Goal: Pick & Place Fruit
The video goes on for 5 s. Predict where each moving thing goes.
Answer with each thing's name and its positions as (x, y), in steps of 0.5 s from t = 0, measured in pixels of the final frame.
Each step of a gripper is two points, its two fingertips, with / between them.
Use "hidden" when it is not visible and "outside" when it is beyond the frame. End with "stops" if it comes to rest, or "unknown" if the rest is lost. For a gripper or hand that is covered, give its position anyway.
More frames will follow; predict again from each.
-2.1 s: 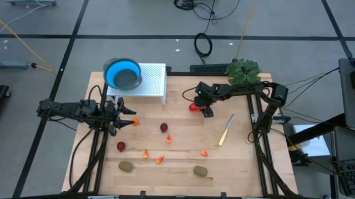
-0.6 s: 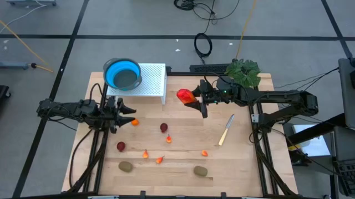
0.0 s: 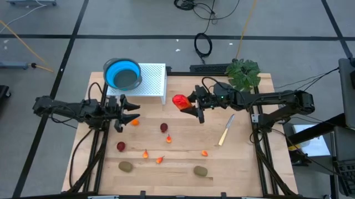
robot's left gripper: (142, 107)/(141, 115) (150, 104)/(150, 112) (160, 100)/(162, 109) (171, 102)/(173, 112) (171, 103)/(173, 112) (171, 103)/(173, 112) (171, 100)/(174, 108) (172, 103)/(174, 111) (172, 99)/(174, 108) (172, 99)/(174, 112) (177, 99)/(179, 115)

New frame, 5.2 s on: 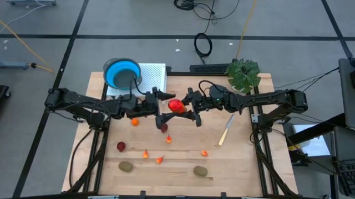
red-orange mango: (177, 106) (177, 106) (177, 106) (176, 103) (171, 96) (166, 90) (155, 85) (141, 74) (135, 66) (128, 66) (122, 67)
robot's left gripper: (176, 95)/(179, 112) (177, 97)/(179, 113) (178, 96)/(181, 110) (179, 99)/(181, 107) (178, 96)/(180, 104) (166, 83)/(170, 90) (156, 77)/(162, 83) (140, 68)/(147, 72) (136, 61)/(143, 63) (134, 59)/(141, 61) (119, 64)/(127, 65)
robot's right gripper: (176, 114)/(174, 106) (176, 114)/(174, 106) (176, 114)/(174, 106) (175, 111)/(174, 102) (183, 115)/(182, 104) (189, 116)/(189, 110) (192, 108)/(192, 108) (201, 105)/(201, 105) (212, 104)/(212, 104) (217, 107)/(217, 107) (218, 108)/(218, 108)

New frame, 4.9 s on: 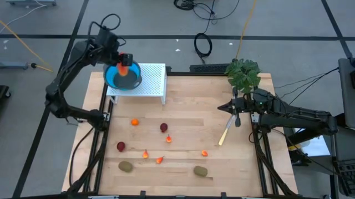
red-orange mango: (122, 65) (124, 73) (118, 75) (119, 75) (119, 75) stops
robot's left gripper: (121, 61)/(128, 62) (122, 68)/(130, 69) (117, 69)/(125, 72) (118, 69)/(125, 72) (119, 70)/(126, 75) (120, 71)/(127, 76) (117, 71)/(125, 78) (114, 70)/(124, 77) (122, 80)/(131, 86) (131, 92)/(140, 100) (150, 102)/(159, 111)

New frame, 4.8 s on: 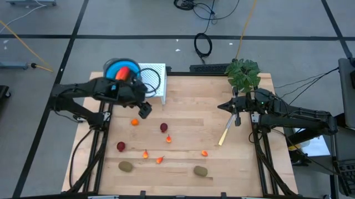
dark purple plum: (164, 128) (164, 128) (164, 128) (164, 128) (164, 128) (164, 128) hidden hidden hidden (167, 107) hidden
robot's left gripper: (144, 96)/(152, 106) (154, 110)/(164, 117) (158, 117)/(169, 122) (162, 118)/(173, 123) (160, 121)/(171, 125) (155, 123)/(166, 126) (156, 127)/(167, 130) (158, 127)/(167, 130) (159, 126)/(164, 128) (164, 113)/(169, 116) (167, 99)/(170, 106)
robot's right gripper: (218, 107)/(218, 107) (218, 107)/(218, 107) (219, 109)/(219, 109) (224, 110)/(224, 110) (227, 111)/(227, 111) stops

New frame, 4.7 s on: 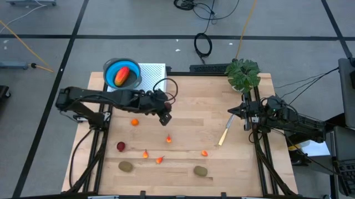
dark purple plum: (167, 107) hidden hidden hidden hidden hidden hidden hidden hidden hidden (131, 75)
robot's left gripper: (167, 105)/(171, 110) (167, 98)/(169, 105) (160, 94)/(165, 98) (147, 82)/(153, 84) (132, 68)/(138, 69) (123, 69)/(130, 70) (127, 72)/(133, 73) (126, 74)/(133, 76) (127, 75)/(133, 76) (125, 74)/(134, 77) (128, 75)/(135, 77)

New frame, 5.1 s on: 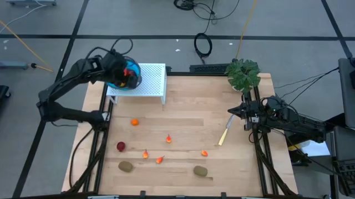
robot's left gripper: (130, 80)/(136, 82) (128, 104)/(132, 108) (130, 112)/(132, 116) (133, 112)/(138, 118) (123, 117)/(136, 123) (121, 121)/(134, 124) (124, 120)/(137, 123) (126, 120)/(139, 123) (128, 121)/(139, 124) (130, 122)/(136, 123) (140, 118)/(145, 121)

